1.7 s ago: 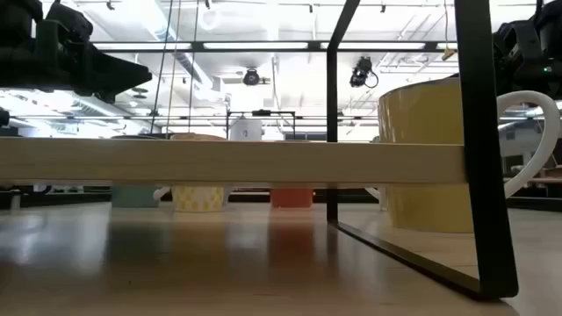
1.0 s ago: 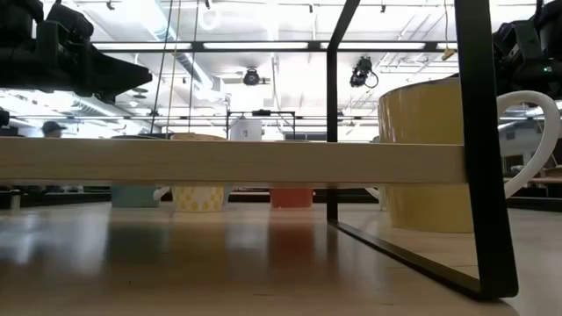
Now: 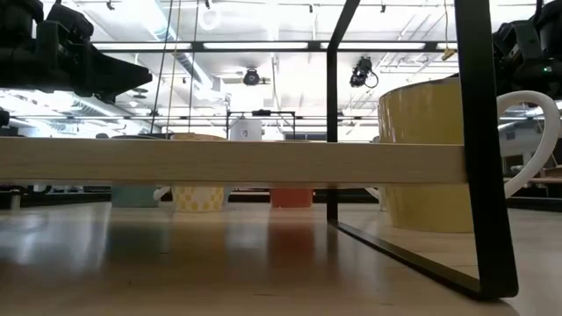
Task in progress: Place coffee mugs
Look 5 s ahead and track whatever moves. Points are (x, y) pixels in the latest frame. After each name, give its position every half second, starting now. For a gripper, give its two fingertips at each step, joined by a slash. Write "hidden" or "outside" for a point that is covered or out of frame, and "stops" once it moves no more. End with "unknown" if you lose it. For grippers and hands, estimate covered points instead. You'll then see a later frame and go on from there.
robot's left gripper: (154, 80)/(151, 75) (155, 80)/(153, 76) (155, 79)/(153, 74) (157, 85)/(154, 74) (157, 79)/(154, 63) (156, 46)/(156, 15) (147, 61)/(164, 41) (111, 94)/(138, 84) (104, 118)/(133, 116) (112, 146)/(138, 147) (118, 159)/(135, 160)

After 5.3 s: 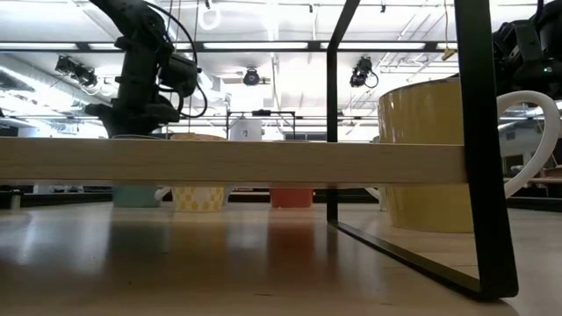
teal mug with white handle: (140, 171) (143, 169) (150, 149) (159, 101) (149, 53) (124, 26) hidden hidden hidden hidden hidden
robot's left gripper: (121, 159)/(131, 160) (127, 159)/(129, 159) (137, 134)/(138, 134) (149, 91)/(150, 90) (148, 54)/(149, 53) outside outside outside outside outside outside

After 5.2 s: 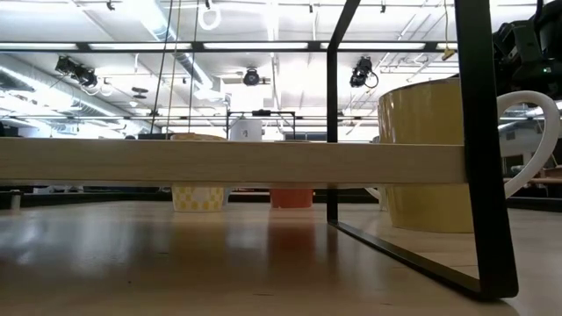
yellow mug with white handle: (451, 155) (451, 155) (451, 155) (451, 155) (451, 155) (451, 155) (451, 155) (453, 155) (456, 155) (443, 154) (419, 151)
robot's left gripper: outside outside outside outside (127, 5)/outside (126, 5)/outside (127, 4)/outside (130, 2)/outside outside outside outside
robot's right gripper: (429, 89)/(426, 98) (429, 89)/(426, 98) (429, 89)/(426, 98) (431, 58)/(426, 73) (427, 37)/(423, 52) (406, 36)/(403, 54) (410, 79)/(407, 93) (419, 92)/(414, 105) (428, 119)/(421, 130) (426, 140)/(423, 144) (401, 141)/(401, 143)

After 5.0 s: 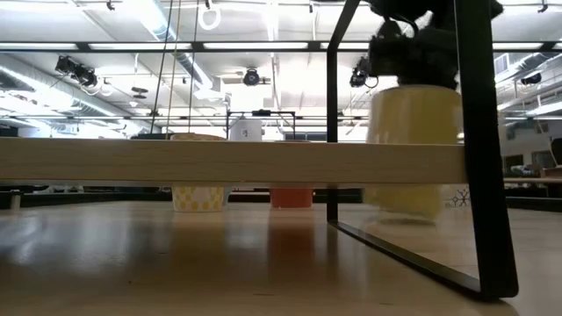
yellow mug with white handle: (417, 151) (343, 104) (302, 102) (293, 165) (290, 167) stops
robot's left gripper: outside outside (186, 27)/(199, 11) (196, 38)/(208, 25) (193, 36)/(204, 22) (192, 35)/(204, 21) (195, 37)/(207, 23) (252, 51)/(264, 39) (267, 113)/(279, 108) (265, 148)/(277, 145) (266, 153)/(274, 152)
robot's right gripper: (396, 138)/(396, 139) (337, 94)/(338, 95) (303, 100)/(303, 101) (293, 146)/(294, 146) (289, 147)/(290, 147) (285, 144)/(288, 147) (290, 92)/(293, 98) (319, 25)/(320, 33) (322, 34)/(322, 42) (324, 39)/(324, 47) (324, 39)/(324, 47)

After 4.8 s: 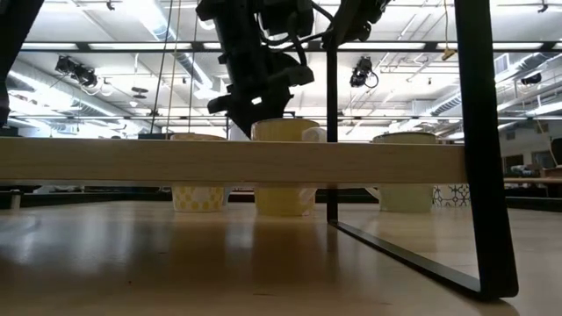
yellow mug with white handle: (288, 167) (289, 167) (280, 120) (228, 66) (115, 21) (58, 39) (38, 75) stops
robot's left gripper: (265, 153)/(276, 152) (270, 153)/(272, 152) (266, 127)/(268, 126) (227, 53)/(229, 51) (113, 5)/(115, 3) (37, 24)/(40, 23) (29, 70)/(32, 69) (4, 66)/(7, 65) outside/(5, 62) outside/(8, 60) (11, 47)/(31, 40)
robot's right gripper: (324, 39)/(324, 47) (324, 39)/(324, 47) (323, 38)/(323, 46) (323, 38)/(324, 46) (323, 38)/(324, 46) (322, 37)/(323, 45) (322, 37)/(322, 45) (344, 36)/(342, 45) (385, 21)/(383, 30) (399, 54)/(403, 58) (421, 80)/(427, 80)

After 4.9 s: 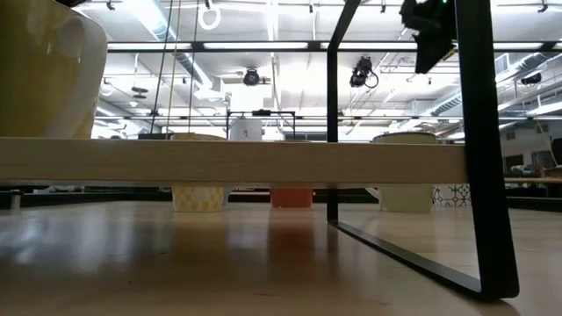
yellow mug with white handle: (33, 77) (48, 77) stops
black and white patterned mug: (453, 177) (453, 177) (453, 177) (453, 177) (453, 177) (453, 177) (451, 177) (442, 177) stops
robot's left gripper: outside/(18, 50) (18, 17)/(36, 7) (29, 11)/(48, 0) (41, 12)/(59, 0) (48, 9)/outside (50, 5)/outside (52, 2)/outside outside outside outside outside
robot's right gripper: (418, 76)/(424, 76) (422, 95)/(428, 94) (429, 119)/(435, 117) (443, 147)/(446, 144) (440, 154)/(443, 152) (441, 155)/(442, 153) (441, 165)/(441, 164) (439, 176)/(439, 175) (427, 152)/(428, 149) (432, 156)/(433, 154) (431, 156)/(431, 155)

